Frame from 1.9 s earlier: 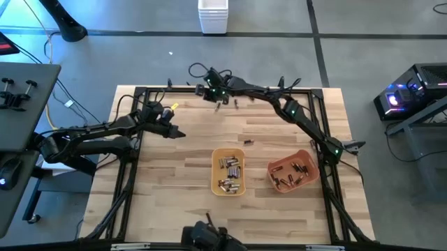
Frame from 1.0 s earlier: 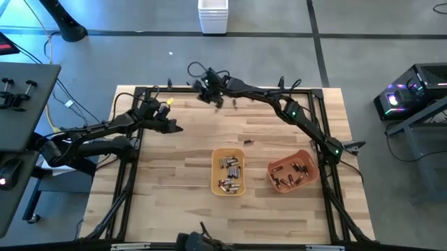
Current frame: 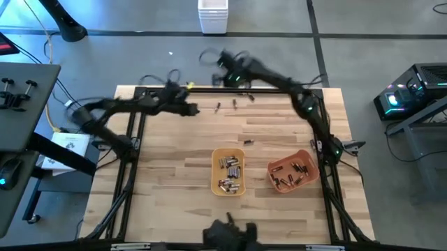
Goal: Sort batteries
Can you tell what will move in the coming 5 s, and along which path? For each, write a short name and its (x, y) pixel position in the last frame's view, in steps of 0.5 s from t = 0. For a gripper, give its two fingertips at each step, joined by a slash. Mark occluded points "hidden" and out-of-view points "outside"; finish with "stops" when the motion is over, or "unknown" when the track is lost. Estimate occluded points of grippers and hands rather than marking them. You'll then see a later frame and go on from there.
silver battery: (218, 107) (217, 107) (233, 112) hidden hidden hidden hidden hidden hidden (275, 102) (276, 103)
clear plastic bin: hidden hidden hidden hidden hidden hidden (260, 13) (253, 19) stops
wicker basket: hidden hidden hidden hidden hidden hidden (236, 10) (292, 16) (289, 20) stops
robot's left gripper: (199, 112)/(199, 112) (214, 106)/(214, 106) (220, 106)/(220, 106) (180, 94)/(180, 94) (187, 97)/(187, 97) (190, 102)/(190, 102) (191, 103)/(191, 103) (191, 103)/(191, 103) (193, 106)/(193, 106) (196, 110)/(196, 110) (197, 112)/(197, 112)
robot's right gripper: (225, 89)/(225, 89) (249, 53)/(249, 53) (260, 78)/(260, 78) (262, 126)/(262, 126) (270, 136)/(270, 136) (276, 143)/(282, 145) (279, 147)/(287, 148) (288, 123)/(295, 121) (283, 109)/(289, 106) (271, 100)/(278, 99) (273, 102)/(279, 105)

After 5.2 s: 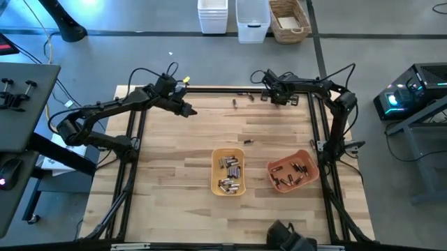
silver battery: (277, 104) hidden hidden hidden (223, 172) (223, 172) (223, 172) (223, 172) (223, 172) hidden hidden
black and copper battery: (249, 142) hidden hidden hidden (249, 142) (249, 140) hidden hidden (277, 181) stops
robot's left gripper: (197, 113)/(197, 113) (186, 95)/(186, 95) (190, 98)/(190, 98) (191, 100)/(191, 100) (193, 102)/(193, 102) (194, 99)/(194, 99) (193, 93)/(193, 93) (196, 98)/(196, 98) (193, 129)/(193, 129) (192, 157)/(192, 157) (195, 154)/(195, 154)
robot's right gripper: (276, 108)/(277, 108) (255, 127)/(256, 127) (229, 170)/(232, 168) (251, 144)/(254, 135) (251, 145)/(250, 136) (250, 140)/(250, 139) (268, 154)/(269, 154) (283, 179)/(289, 174) (237, 168)/(240, 163) (222, 175)/(224, 170) (222, 181)/(225, 175)

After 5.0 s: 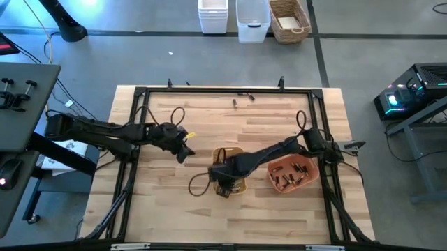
yellow plastic tray: (229, 171) (229, 171) (228, 171) (228, 171) (226, 168) (227, 162) stops
black and copper battery: hidden hidden hidden hidden hidden hidden hidden (257, 174) hidden (295, 178) (295, 178)
robot's left gripper: (195, 154)/(195, 154) (196, 150)/(196, 150) (192, 159)/(192, 159) (192, 167)/(192, 167) (192, 169)/(192, 169) (195, 160)/(195, 160) (194, 152)/(194, 152) (192, 149)/(192, 149) (191, 147)/(191, 147) (213, 142)/(213, 142) (250, 142)/(250, 142)
robot's right gripper: (222, 181)/(225, 175) (220, 177)/(221, 175) (216, 180)/(221, 174) (218, 186)/(225, 181) (220, 179)/(226, 178) (225, 174)/(226, 174) (222, 164)/(222, 164) (260, 167)/(261, 166) (286, 174)/(289, 174) (276, 165)/(287, 164) (273, 136)/(282, 136)

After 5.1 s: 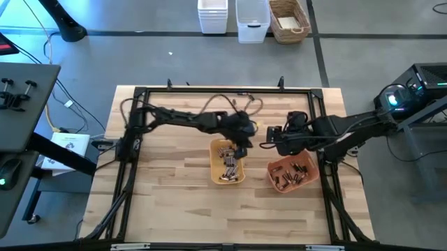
yellow plastic tray: (228, 160) (221, 160) (199, 158) (186, 162) stops
silver battery: (224, 172) (220, 171) (194, 166) (186, 171) (183, 172) stops
black and copper battery: (235, 104) (235, 104) (235, 104) (235, 104) (235, 104) (235, 104) (233, 107) (229, 109) (223, 109) (218, 109) hidden
robot's left gripper: (253, 146)/(253, 146) (242, 154)/(242, 154) (222, 152)/(222, 152) (197, 149)/(197, 149) (194, 125)/(194, 125) (198, 94)/(198, 94) (198, 92)/(198, 92) (197, 89)/(197, 89) (197, 91)/(197, 91) (196, 91)/(196, 91) (184, 92)/(184, 92)
robot's right gripper: (272, 133)/(281, 134) (272, 130)/(281, 130) (266, 123)/(275, 124) (258, 113)/(267, 112) (242, 104)/(250, 103) (232, 97)/(239, 96) (232, 104)/(239, 102) (230, 102)/(234, 97) (230, 114)/(234, 108) (234, 111)/(234, 110) (206, 94)/(207, 94)

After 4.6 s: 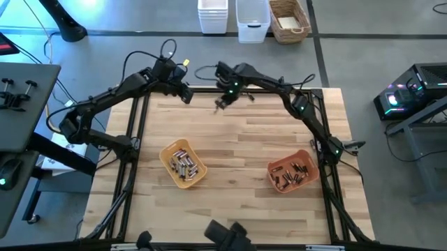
pink plastic tray: (293, 172) (293, 172) (293, 172) (293, 172) (293, 172) (293, 172) (294, 172) (296, 176) (300, 183) stops
black and copper battery: (217, 109) hidden hidden hidden (265, 143) (270, 150) (276, 158) hidden hidden hidden (279, 165)
black and copper battery: (277, 181) (277, 181) (277, 181) (277, 181) (277, 181) (277, 181) (277, 181) (281, 185) (287, 191) stops
black and copper battery: (295, 178) (295, 178) (295, 178) (295, 178) (295, 178) (295, 178) (295, 178) (298, 182) (302, 188) stops
robot's left gripper: (192, 90)/(192, 90) (186, 93)/(186, 93) (198, 100)/(198, 100) (213, 117)/(213, 117) (207, 106)/(207, 106) (197, 98)/(197, 98) (198, 101)/(198, 101) (203, 104)/(203, 104) stops
robot's right gripper: (227, 107)/(228, 107) (214, 83)/(214, 83) (243, 48)/(243, 48) (259, 57)/(259, 57) (264, 128)/(264, 128) (276, 146)/(276, 146) (277, 149)/(277, 149) (283, 168)/(283, 168) (283, 172)/(283, 172) (282, 167)/(282, 167) (277, 161)/(285, 167)

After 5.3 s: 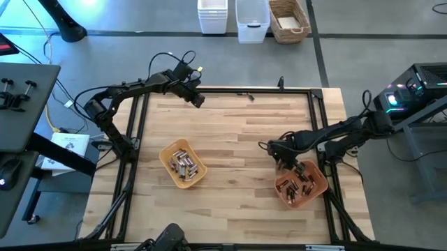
black and copper battery: (281, 166) hidden hidden hidden (291, 177) (291, 177) (291, 177) (291, 177) (291, 177) (291, 177) hidden
robot's right gripper: (278, 164)/(283, 168) (280, 164)/(281, 164) (288, 171)/(289, 170) (293, 181)/(300, 179) (261, 139)/(269, 140) (246, 97)/(254, 95) (246, 101)/(253, 97) (250, 101)/(252, 100) (258, 99)/(259, 98) (282, 145)/(283, 145) (295, 185)/(300, 184)

